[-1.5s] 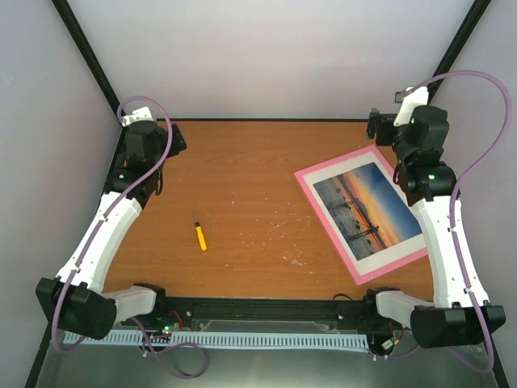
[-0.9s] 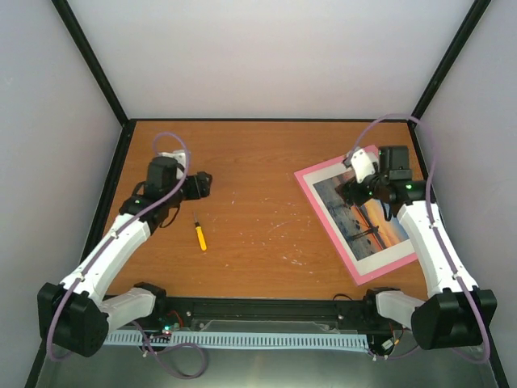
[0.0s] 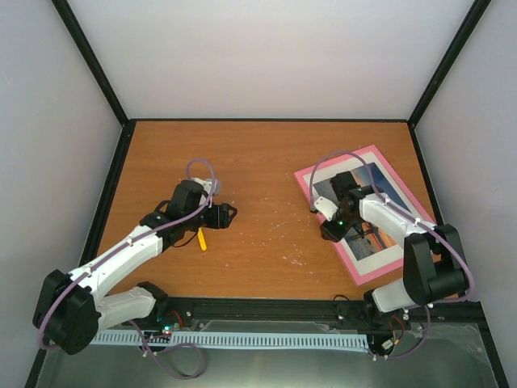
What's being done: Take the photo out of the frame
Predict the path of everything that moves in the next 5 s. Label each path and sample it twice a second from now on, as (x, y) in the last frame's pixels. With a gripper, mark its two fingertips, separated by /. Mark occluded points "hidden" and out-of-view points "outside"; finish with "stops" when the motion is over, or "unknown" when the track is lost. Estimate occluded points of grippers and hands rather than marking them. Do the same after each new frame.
pink picture frame with sunset photo: (367, 205) (367, 205) (367, 205) (349, 204) (325, 206) (310, 212) (313, 208) (315, 201) (315, 201) (315, 201) (311, 199)
robot's left gripper: (219, 209)/(236, 212) (220, 208)/(237, 211) (221, 208)/(238, 210) (220, 208)/(238, 211) (220, 209)/(237, 211) (222, 211)/(239, 214) (244, 218)/(257, 230) (263, 220)/(272, 239) (282, 228)/(285, 242) (297, 231)/(299, 242) (296, 235)/(297, 245)
robot's right gripper: (323, 237)/(329, 230) (325, 231)/(331, 225) (325, 229)/(330, 224) (317, 232)/(321, 227) (301, 259)/(302, 248) (314, 269)/(315, 252) (330, 264)/(331, 249) (323, 237)/(330, 221) (324, 209)/(336, 197) stops

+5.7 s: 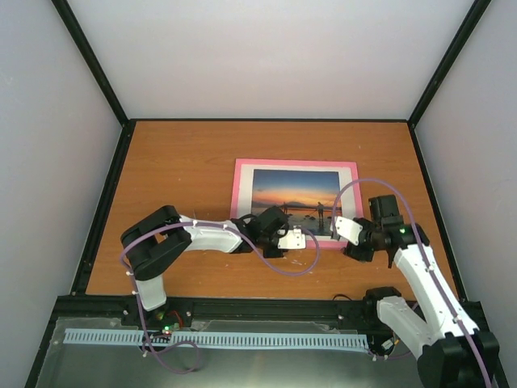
pink picture frame with sunset photo: (296, 200) (298, 198) (299, 198) (300, 197) (300, 195) (301, 191) (300, 180) (297, 175) (298, 170) (299, 168) (295, 179)
robot's left gripper: (289, 239)/(289, 245) (294, 233)/(295, 239) (296, 232)/(297, 239) (297, 232)/(297, 238) (298, 227)/(299, 235) (248, 159)/(274, 182) (158, 171)/(191, 170) (157, 174)/(190, 171) (158, 173)/(191, 171) (161, 174)/(193, 172) (165, 173)/(197, 172)
robot's right gripper: (343, 250)/(349, 230) (342, 251)/(344, 231) (337, 247)/(336, 231) (335, 237)/(335, 227) (335, 230)/(335, 225) (338, 222)/(339, 216) (334, 194)/(336, 188) (324, 172)/(328, 166) (324, 154)/(329, 151) (347, 154)/(350, 155) (345, 184)/(347, 186)

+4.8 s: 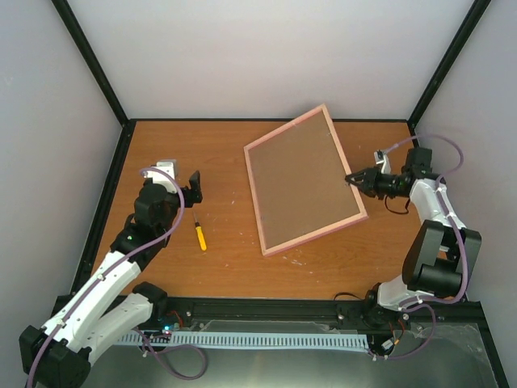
pink picture frame with sunset photo: (296, 176) (292, 184) (292, 188) (291, 192) (291, 192) (287, 198) stops
robot's left gripper: (165, 173)/(197, 172) (167, 173)/(198, 173) (207, 203)/(225, 200) (226, 211)/(243, 207) (237, 203)/(246, 202) (238, 202)/(242, 202) (236, 207)/(241, 206) (204, 189)/(232, 182) (183, 225)/(211, 216) (192, 238)/(216, 229) (191, 229)/(207, 222)
robot's right gripper: (346, 179)/(348, 181) (340, 194)/(343, 199) (337, 203)/(341, 207) (336, 209)/(339, 214) (335, 210)/(339, 215) (337, 208)/(346, 216) (341, 201)/(352, 205) (349, 178)/(362, 175) (345, 192)/(359, 185) (344, 193)/(358, 184) (341, 193)/(352, 185)

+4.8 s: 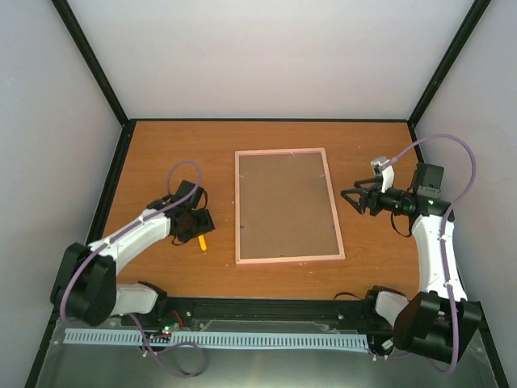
yellow-handled screwdriver: (200, 233) (200, 233) (201, 224) (213, 204) (245, 186) (270, 190) (270, 187) (270, 184) (282, 195) (291, 212) (290, 234)
robot's left gripper: (194, 233)/(211, 225) (190, 233)/(204, 227) (196, 225)/(201, 223) (210, 197)/(215, 196) (243, 175)/(246, 176) (268, 180)/(271, 181) (267, 176)/(270, 177) (264, 177)/(273, 178) (234, 184)/(257, 192) (251, 212)/(262, 230) (273, 236)/(274, 250)
robot's right gripper: (342, 192)/(354, 184) (340, 194)/(351, 187) (341, 194)/(353, 187) (335, 197)/(346, 191) (305, 197)/(314, 186) (283, 204)/(288, 195) (272, 208)/(276, 200) (271, 203)/(271, 202) (290, 210)/(291, 208) (302, 229)/(303, 226) (304, 251)/(304, 248)

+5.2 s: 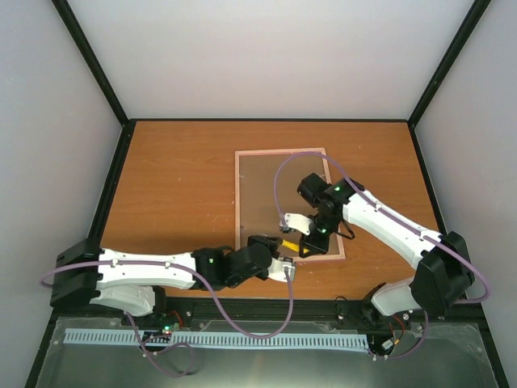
yellow-handled screwdriver: (287, 244) (286, 249) (286, 247) (287, 242) (287, 237) (282, 229) (282, 232) (281, 232) (285, 226) (294, 214) (296, 219)
robot's left gripper: (279, 238)/(278, 251) (278, 238)/(276, 248) (276, 238)/(276, 241) (281, 242)/(281, 246) (283, 241)/(284, 245) (281, 233)/(281, 237) (281, 235)/(282, 238) (281, 235)/(282, 239) (280, 234)/(281, 238) (245, 201)/(259, 205) (226, 236)/(241, 235)
robot's right gripper: (302, 255)/(302, 252) (302, 261)/(302, 257) (301, 267)/(302, 250) (293, 235)/(297, 217) (289, 230)/(292, 212) (293, 228)/(295, 206) (288, 235)/(287, 223) (283, 235)/(283, 227) (283, 233)/(283, 229) (300, 212)/(301, 209) (298, 219)/(299, 216)

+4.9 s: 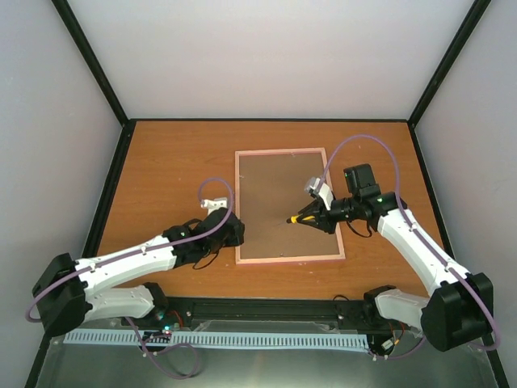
pink picture frame with sunset photo: (284, 200) (284, 200) (284, 201) (285, 208) (284, 209) stops
yellow-handled screwdriver: (296, 219) (296, 218) (296, 218) (294, 220) (278, 216) (262, 209) (251, 215) (250, 219) (249, 224) stops
robot's left gripper: (226, 228)/(243, 226) (227, 244)/(241, 243) (235, 245)/(242, 245) (232, 251)/(237, 251) (229, 253)/(234, 252) (223, 250)/(235, 249) (225, 251)/(237, 249) (225, 249)/(234, 249) stops
robot's right gripper: (298, 219)/(299, 216) (298, 218)/(299, 215) (298, 218)/(299, 215) (298, 218)/(299, 215) (267, 203)/(268, 201) (257, 202)/(258, 200) (250, 215)/(251, 213) (250, 219)/(251, 216) (248, 225)/(249, 222) stops

